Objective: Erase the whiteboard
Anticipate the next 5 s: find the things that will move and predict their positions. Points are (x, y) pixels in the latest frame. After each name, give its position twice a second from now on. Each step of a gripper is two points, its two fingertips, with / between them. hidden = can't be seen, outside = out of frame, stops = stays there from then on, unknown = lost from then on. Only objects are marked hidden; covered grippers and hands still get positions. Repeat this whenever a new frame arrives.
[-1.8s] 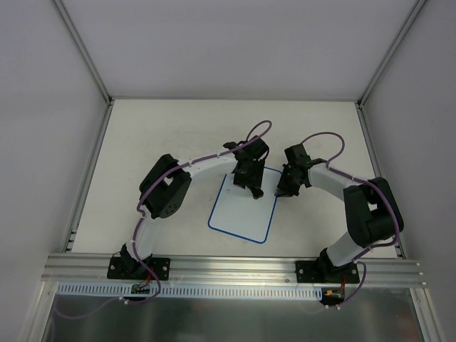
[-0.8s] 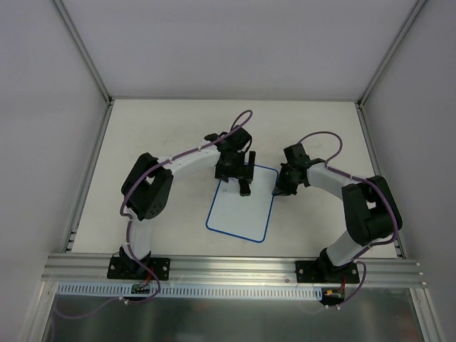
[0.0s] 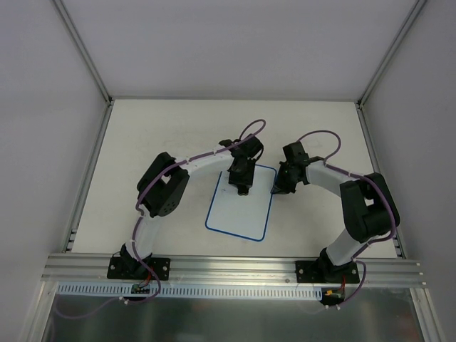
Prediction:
small black eraser: (243, 187) (231, 190) (215, 188) (215, 178) (237, 180) (226, 178) (209, 171) (235, 158) (242, 168) (232, 173) (217, 173)
robot's left gripper: (241, 187)/(248, 188) (228, 190)/(233, 191) (211, 188)/(216, 188) (214, 178)/(218, 179) (241, 179)/(245, 181) (223, 177)/(227, 178) (198, 173)/(203, 173) (235, 157)/(240, 158) (244, 171)/(248, 173) (234, 174)/(238, 176) (209, 171)/(214, 172)

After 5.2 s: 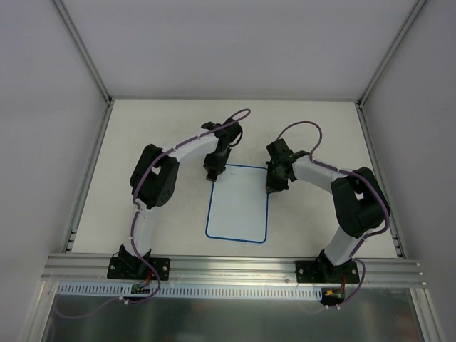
small black eraser: (214, 173) (225, 175) (236, 177) (242, 177) (237, 175) (222, 170) (223, 170) (234, 171) (240, 174) (221, 175) (209, 176)
robot's left gripper: (212, 172)/(217, 174) (224, 179)/(229, 182) (237, 177)/(241, 180) (243, 177)/(247, 179) (237, 176)/(242, 177) (219, 170)/(224, 171) (222, 170)/(227, 171) (235, 171)/(239, 173) (240, 173)/(244, 176) (218, 175)/(223, 176) (208, 174)/(212, 175)

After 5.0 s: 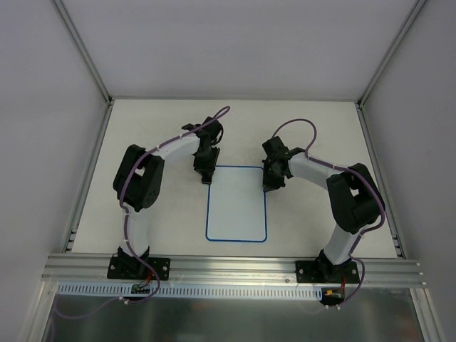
small black eraser: (207, 176) (228, 171) (230, 171) (232, 176) (231, 179) (210, 174) (187, 163) (184, 173) stops
robot's left gripper: (207, 175)/(212, 176) (227, 170)/(231, 171) (229, 171)/(233, 173) (233, 176)/(236, 179) (231, 178)/(235, 181) (212, 175)/(216, 177) (186, 162)/(191, 162) (176, 173)/(192, 171) (165, 146)/(189, 142) (98, 105)/(134, 99) (70, 108)/(109, 100)
robot's right gripper: (266, 190)/(266, 190) (266, 190)/(266, 190) (266, 190)/(266, 190) (267, 191)/(267, 191) (267, 192)/(267, 192) (267, 192)/(267, 192) (263, 190)/(276, 190) (273, 168)/(296, 169) (304, 146)/(332, 148) (357, 120)/(394, 126) (363, 115)/(402, 121)

